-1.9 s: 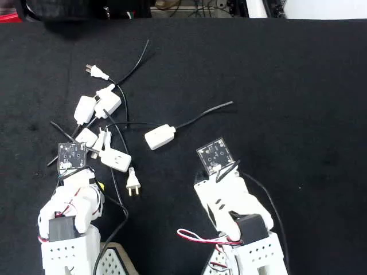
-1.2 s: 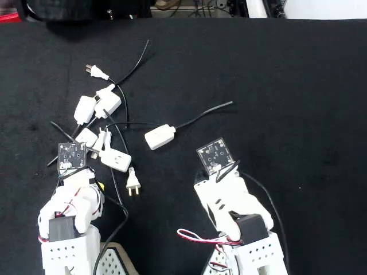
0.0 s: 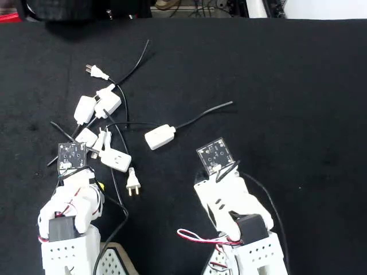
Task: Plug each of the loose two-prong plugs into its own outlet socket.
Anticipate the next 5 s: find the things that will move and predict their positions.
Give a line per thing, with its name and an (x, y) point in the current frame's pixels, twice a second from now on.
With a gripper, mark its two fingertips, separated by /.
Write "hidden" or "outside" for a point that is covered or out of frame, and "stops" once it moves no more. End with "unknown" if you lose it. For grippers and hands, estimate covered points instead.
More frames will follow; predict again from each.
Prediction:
white outlet socket with black cord: (160, 137) (160, 137) (160, 137) (160, 137) (160, 137) (160, 137) (160, 137) (160, 137) (160, 137) (162, 132) (173, 132)
left gripper: (89, 175)/(82, 173) (89, 175)/(82, 173) (90, 175)/(82, 173) (91, 174)/(84, 172) (96, 166)/(87, 163) (106, 144)/(95, 137) (119, 154)/(99, 147) (125, 140)/(95, 137) (165, 154)/(147, 136) (167, 144)/(153, 130) (165, 141)/(155, 131)
right gripper: (200, 173)/(206, 170) (200, 173)/(206, 170) (200, 173)/(206, 170) (200, 173)/(206, 170) (200, 173)/(206, 170) (200, 173)/(206, 170) (200, 174)/(206, 171) (201, 182)/(207, 179) (218, 187)/(223, 183) stops

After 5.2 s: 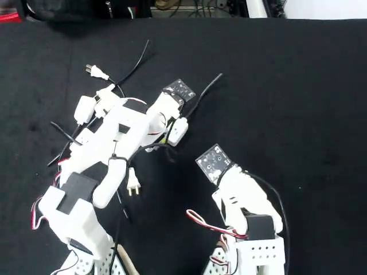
white outlet socket with black cord: (177, 132) hidden (175, 135) (178, 136) hidden hidden hidden (169, 155) (169, 153) (171, 146) (173, 139)
left gripper: (164, 140)/(155, 131) (188, 158)/(169, 140) (186, 145)/(167, 131) (183, 141)/(170, 130) (184, 160)/(172, 147) (183, 169)/(170, 155) (179, 163)/(164, 148) (177, 161)/(160, 146) (178, 159)/(163, 146) (183, 150)/(166, 137) (191, 143)/(168, 129)

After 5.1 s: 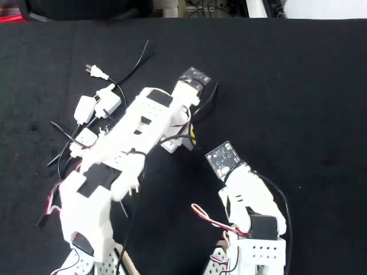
white two-prong plug with black cord: (132, 181) (132, 181) (132, 181) hidden (132, 181) hidden hidden hidden hidden (190, 170) (203, 190)
left gripper: (192, 142)/(169, 127) (155, 151)/(131, 142) (118, 161)/(94, 157) (100, 170)/(76, 167) (98, 174)/(75, 169) (99, 174)/(75, 170) (99, 174)/(75, 170) (100, 175)/(76, 170) (102, 174)/(77, 169) (104, 175)/(80, 169) (107, 179)/(84, 172)
right gripper: (225, 185)/(229, 181) (191, 179)/(198, 172) (157, 172)/(166, 163) (133, 176)/(148, 168) (128, 181)/(145, 175) (126, 180)/(140, 177) (128, 177)/(140, 174) (150, 168)/(161, 164) (172, 163)/(182, 158) (186, 175)/(196, 169) (197, 191)/(208, 185)

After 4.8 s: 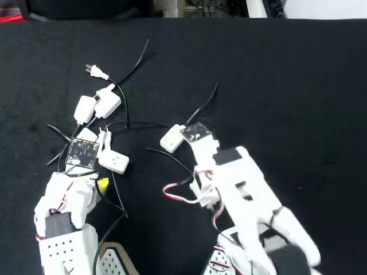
white two-prong plug with black cord: (201, 186) (205, 195) (210, 204) (213, 210) (216, 215) (184, 193) (152, 171) (129, 153) (139, 153) hidden hidden
left gripper: (107, 179)/(84, 172) (107, 179)/(84, 172) (107, 179)/(84, 172) (107, 179)/(84, 172) (107, 179)/(84, 172) (114, 173)/(96, 165) (122, 167)/(108, 158) (128, 162)/(118, 153) (131, 156)/(120, 151) (113, 173)/(92, 166) (109, 188)/(85, 178)
right gripper: (196, 189)/(206, 183) (199, 195)/(211, 188) (202, 201)/(215, 193) (205, 206)/(217, 199) (209, 213)/(218, 207) (178, 192)/(187, 186) (147, 171)/(157, 164) (125, 156)/(135, 148) (133, 158)/(143, 150) (162, 144)/(170, 137) (168, 142)/(176, 135)

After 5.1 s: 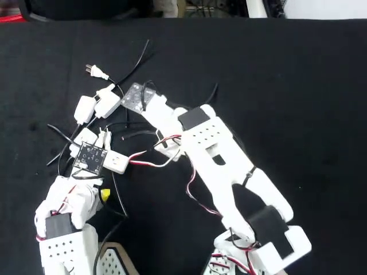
white outlet socket with black cord: hidden (173, 138) hidden hidden hidden hidden (178, 95) stops
left gripper: (109, 191)/(85, 180) (109, 191)/(85, 180) (109, 190)/(85, 179) (108, 189)/(85, 178) (108, 188)/(85, 178) (108, 188)/(85, 178) (108, 188)/(85, 178) (111, 184)/(86, 174) (121, 159)/(88, 154) (127, 147)/(94, 145) (123, 149)/(98, 148)
right gripper: (168, 143)/(175, 136) (172, 139)/(179, 132) (168, 143)/(176, 136) (165, 148)/(172, 141) (173, 138)/(180, 131) (173, 116)/(180, 110) (171, 100)/(180, 93) (176, 105)/(189, 95) (205, 137)/(221, 126) (217, 156)/(233, 144) (216, 159)/(231, 148)

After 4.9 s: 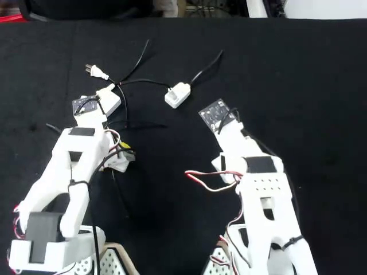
white outlet socket with black cord: (114, 160) (107, 148) (106, 148) (105, 149) (105, 150) (105, 150) (103, 150) (98, 150) (98, 150) (98, 150) (109, 152)
left gripper: (125, 151)/(98, 150) (114, 142)/(96, 142) (111, 137)/(89, 139) (113, 140)/(91, 144) (114, 144)/(93, 149) (124, 147)/(103, 147) (110, 142)/(91, 148) (96, 144)/(81, 150) (95, 141)/(76, 148) (93, 142)/(78, 148) (116, 147)/(98, 148)

